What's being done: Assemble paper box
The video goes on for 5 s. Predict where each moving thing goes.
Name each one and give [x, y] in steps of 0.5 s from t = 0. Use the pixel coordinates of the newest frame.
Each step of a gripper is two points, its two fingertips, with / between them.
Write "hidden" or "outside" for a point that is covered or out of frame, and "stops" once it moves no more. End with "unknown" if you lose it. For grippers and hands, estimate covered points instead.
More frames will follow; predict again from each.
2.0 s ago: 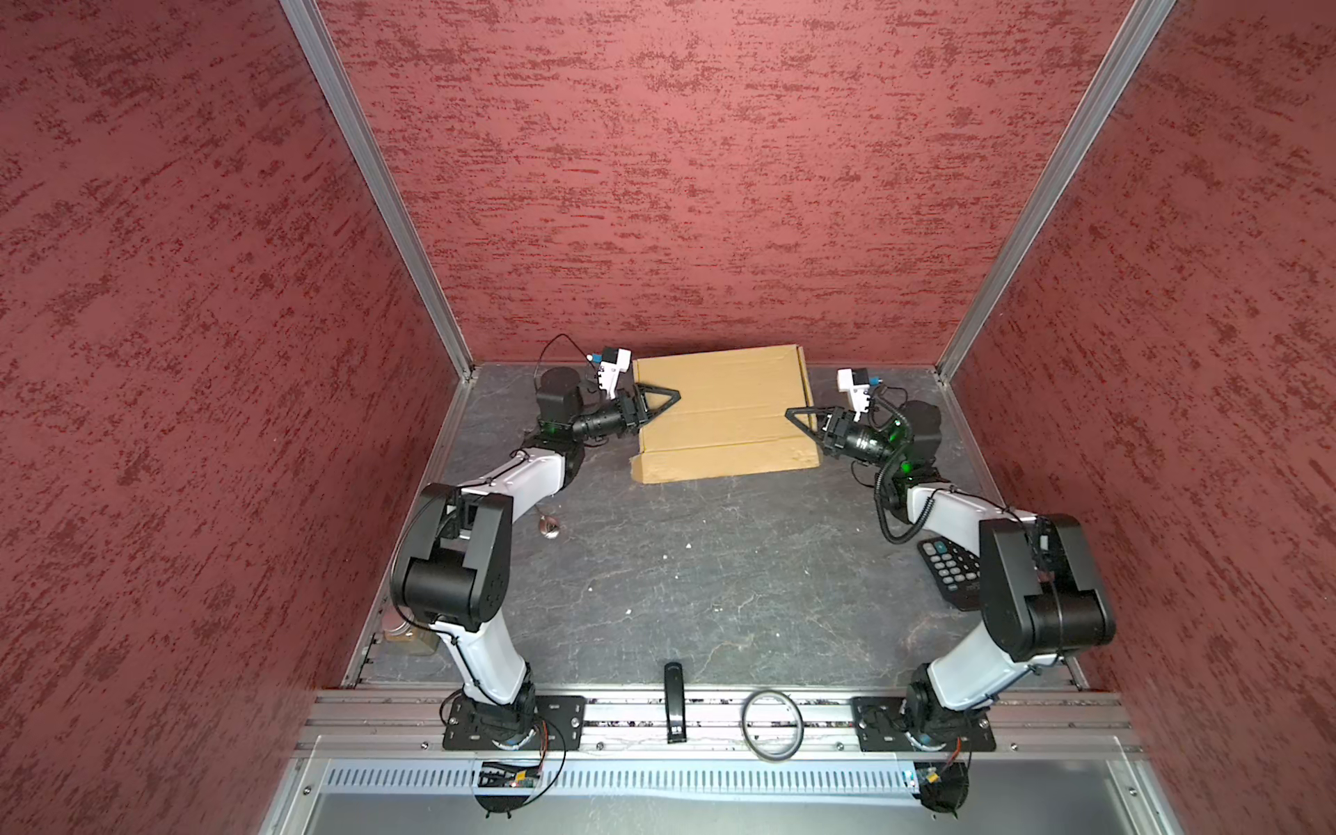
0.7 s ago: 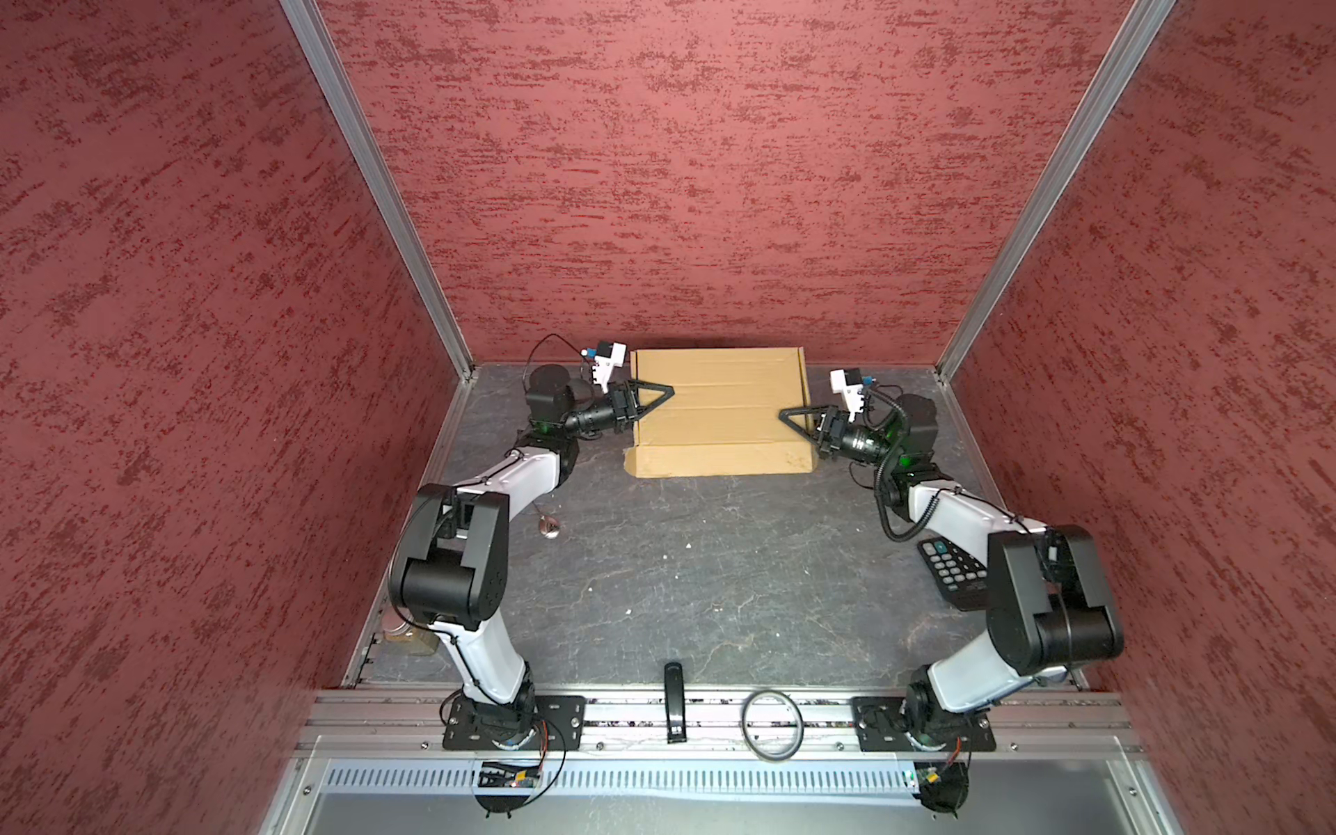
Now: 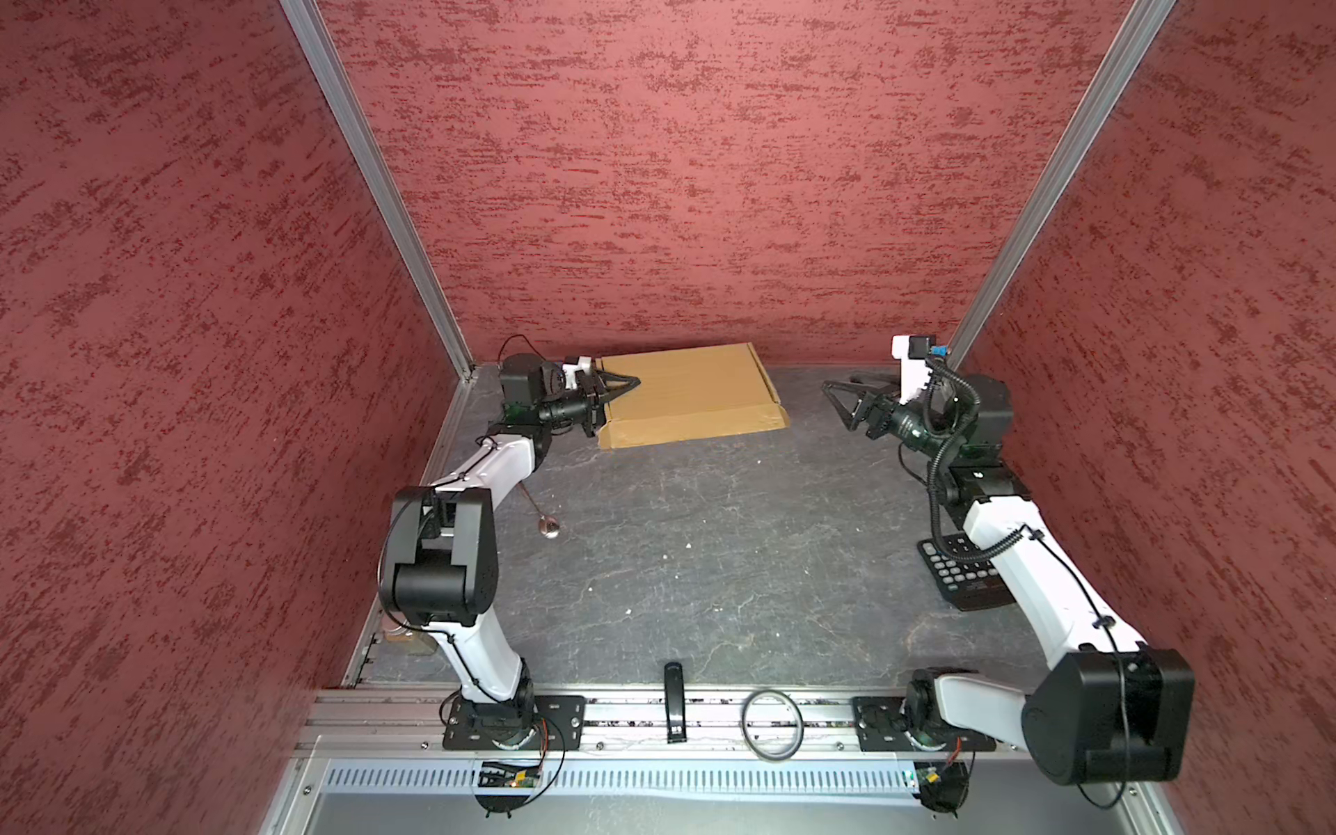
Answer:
brown cardboard box: [689, 395] [681, 417] [689, 435] [692, 447] [694, 457] stops
robot's left gripper: [636, 401]/[637, 382] [627, 433]/[628, 406] [632, 452]/[634, 425] [636, 461]/[642, 433] [633, 473]/[640, 445] [637, 474]/[645, 447] [643, 472]/[650, 445] [644, 469]/[651, 442] [642, 468]/[649, 439] [640, 466]/[650, 426] [627, 463]/[636, 419]
robot's right gripper: [826, 384]/[852, 376] [818, 441]/[850, 418] [791, 473]/[816, 435] [774, 491]/[792, 448] [764, 498]/[778, 453] [749, 502]/[760, 456] [744, 498]/[755, 454] [743, 489]/[755, 450] [743, 488]/[752, 455] stops

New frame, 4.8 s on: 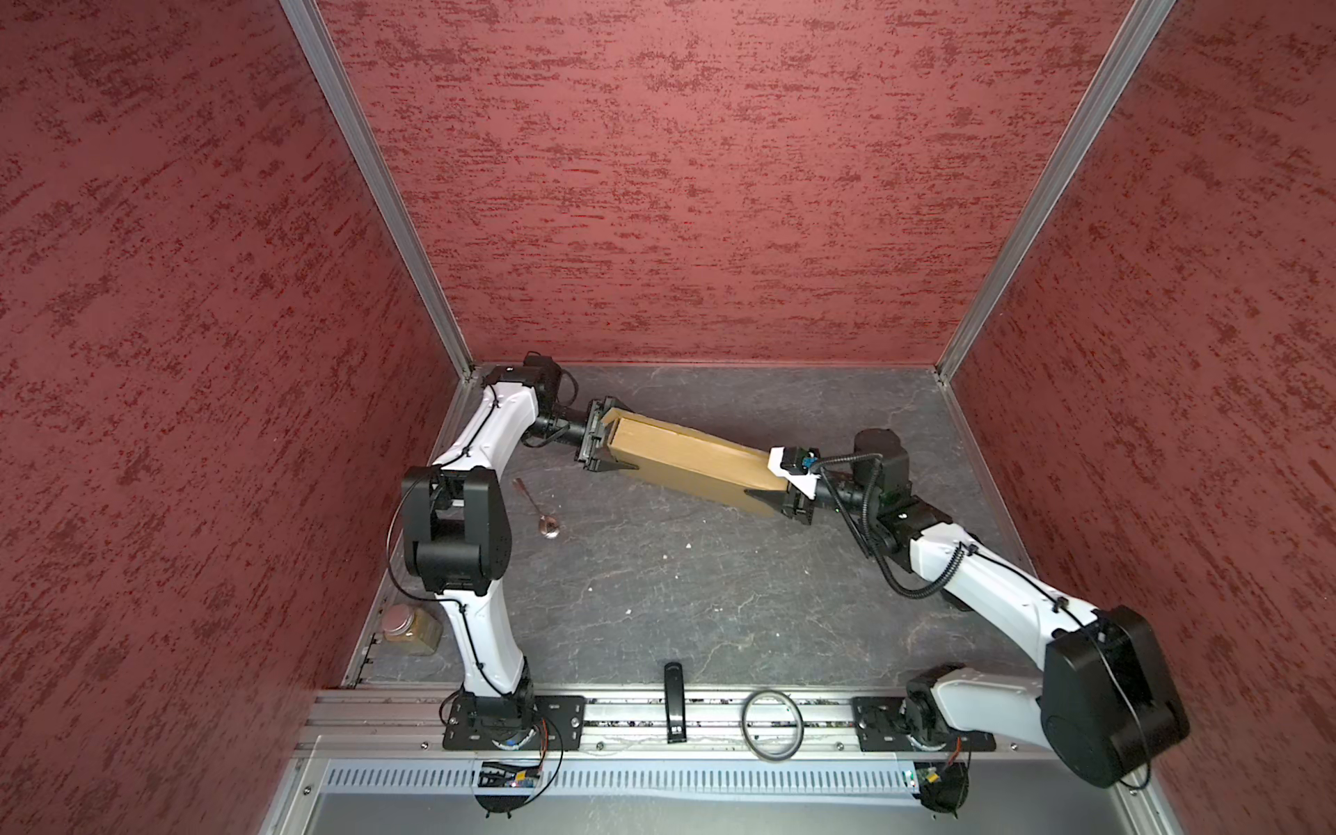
brown cardboard box: [697, 461] [700, 467] [702, 474] [704, 483] stops
robot's left gripper: [637, 466]/[647, 422] [583, 456]/[591, 413] [560, 415]/[580, 384] [608, 432]/[632, 423] [604, 421]/[633, 420] [622, 426]/[647, 427] [629, 428]/[651, 429] [629, 435]/[648, 436] [628, 440]/[642, 440] [629, 439]/[634, 440] [627, 450]/[631, 450]

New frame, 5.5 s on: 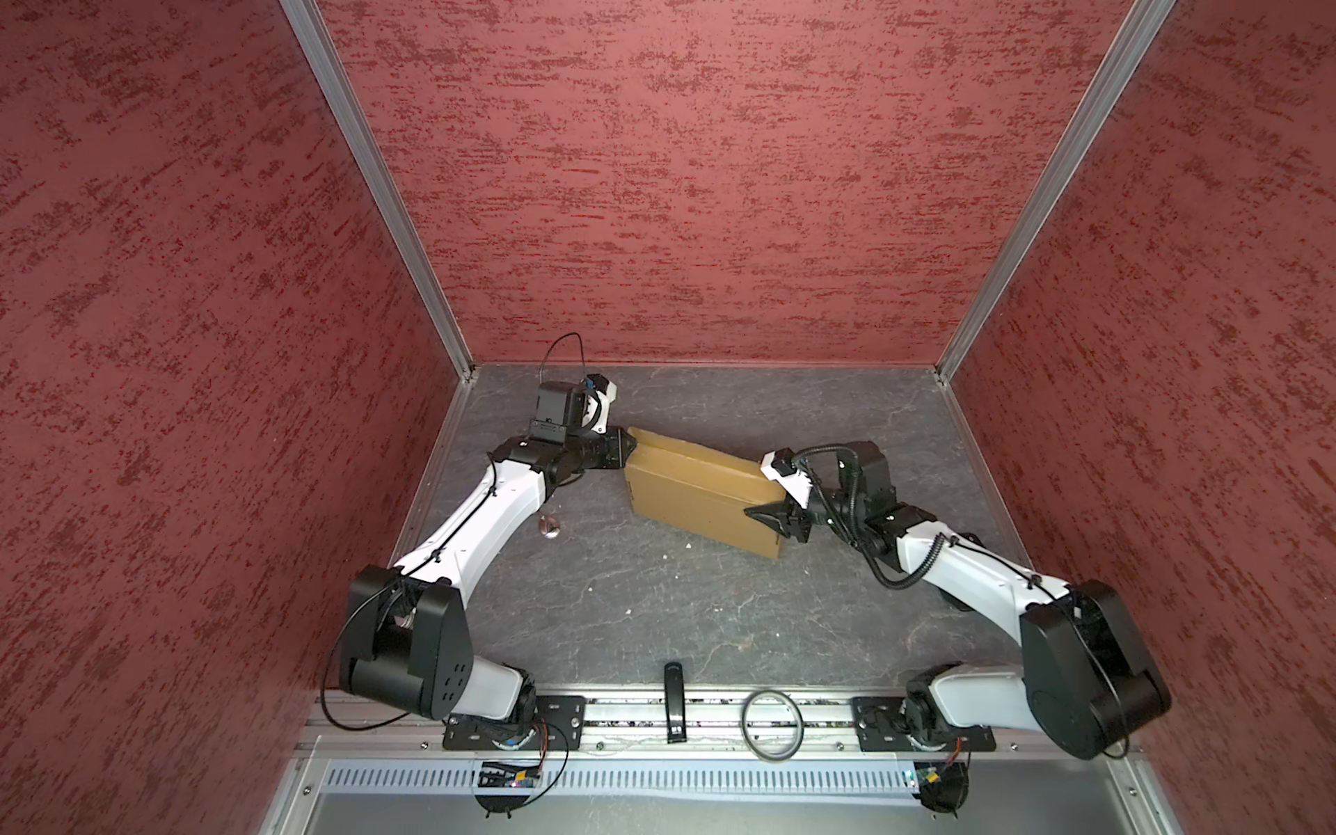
robot's right gripper: [744, 511]/[751, 491] [744, 511]/[752, 491] [745, 514]/[755, 489] [747, 515]/[759, 487] [753, 509]/[768, 480] [765, 498]/[781, 481] [778, 500]/[792, 493] [781, 473]/[797, 467] [786, 463]/[802, 459] [786, 470]/[799, 467] [786, 471]/[795, 470]

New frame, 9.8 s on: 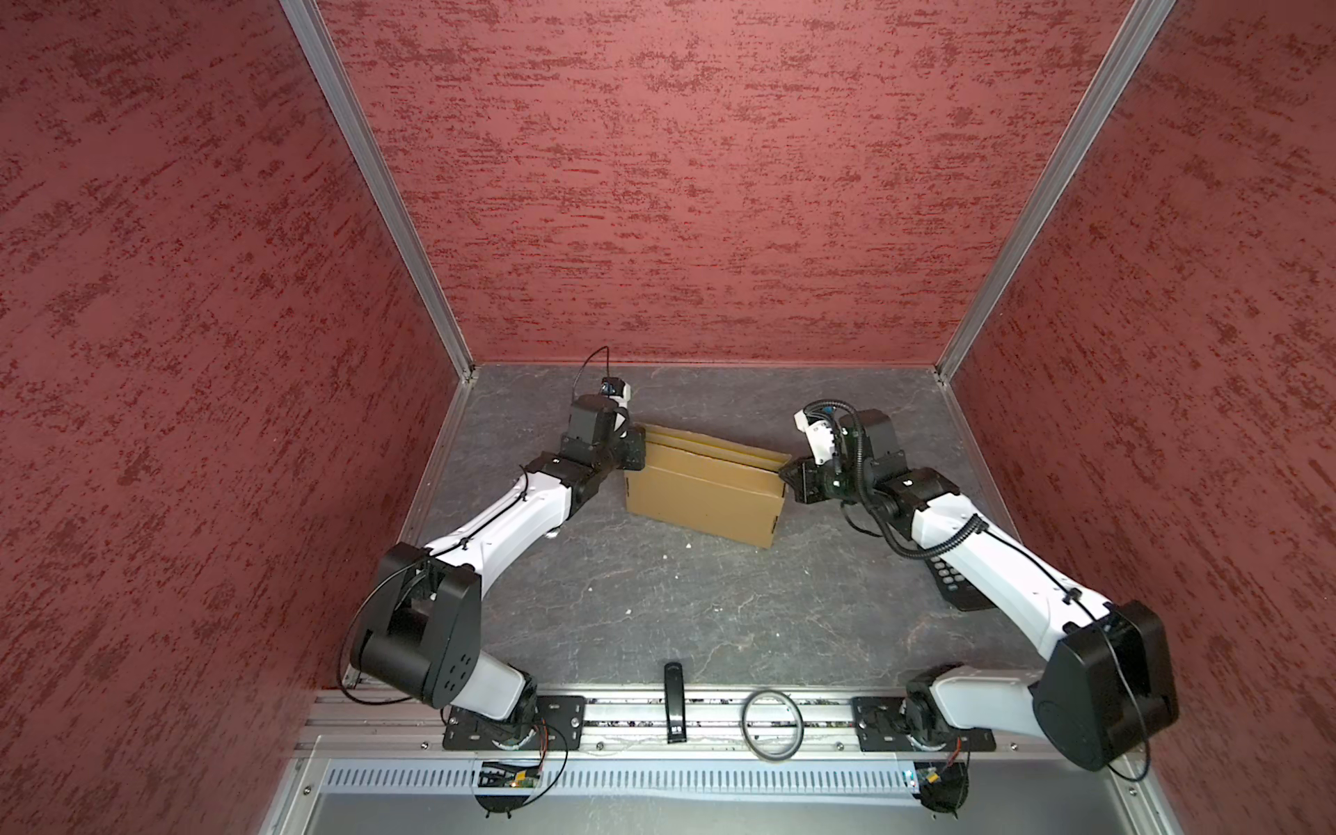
robot's right gripper: [778, 474]/[779, 474] [779, 481]/[781, 480] [780, 489]/[783, 489] [779, 497]/[782, 496] [776, 507]/[787, 502] [780, 492]/[814, 470] [764, 485]/[796, 444] [731, 507]/[750, 457] [729, 499]/[744, 447] [721, 502]/[734, 451] [719, 504]/[732, 454]

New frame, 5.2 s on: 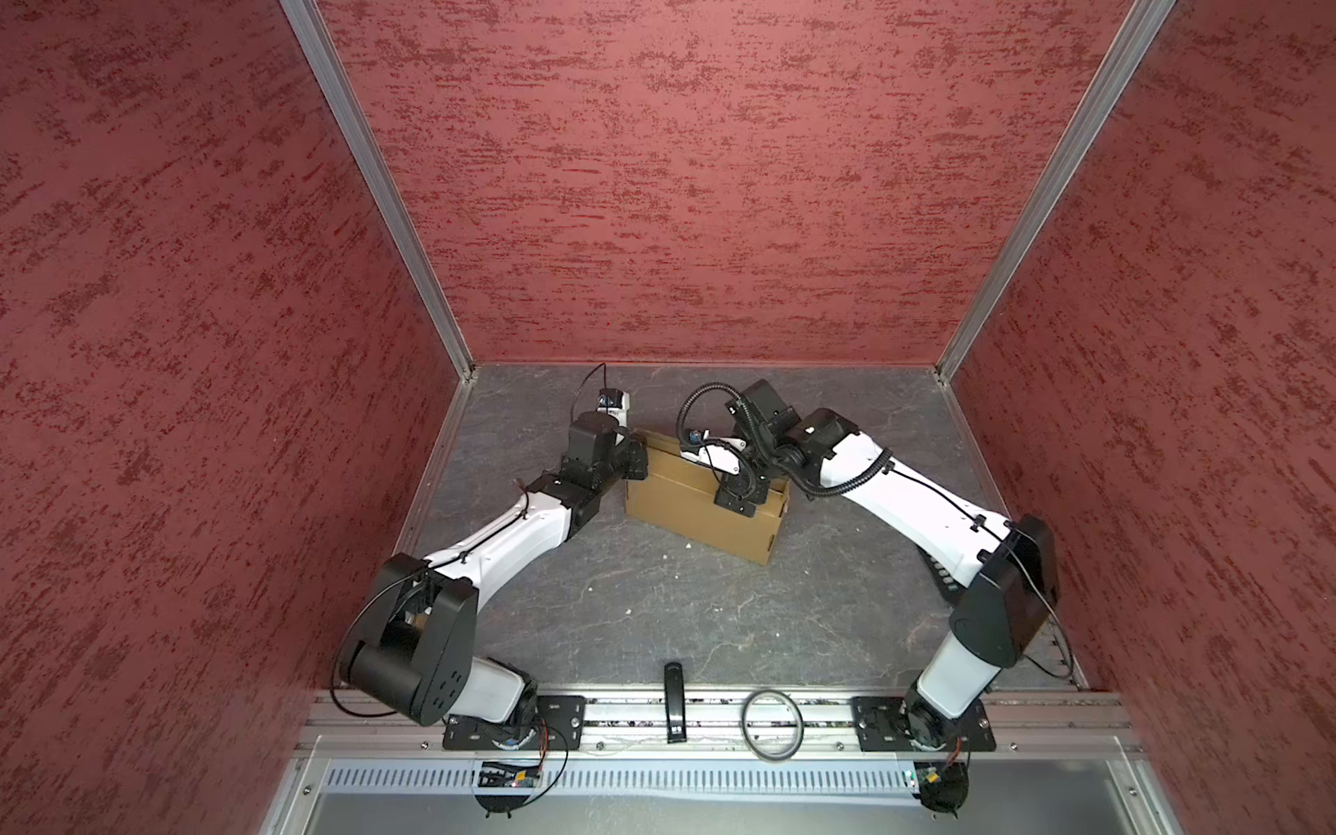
robot's left gripper: [640, 441]/[641, 441] [640, 441]/[641, 441] [640, 441]/[641, 441] [641, 441]/[642, 441] [641, 441]/[642, 441] [639, 442]/[641, 442] [631, 450]/[641, 450] [623, 454]/[643, 454] [622, 455]/[643, 456] [620, 456]/[645, 457] [614, 465]/[642, 466]
robot's right gripper: [718, 502]/[730, 454] [718, 506]/[731, 459] [717, 507]/[730, 463] [713, 506]/[726, 465] [711, 505]/[724, 467] [710, 506]/[722, 471] [706, 508]/[718, 475] stops

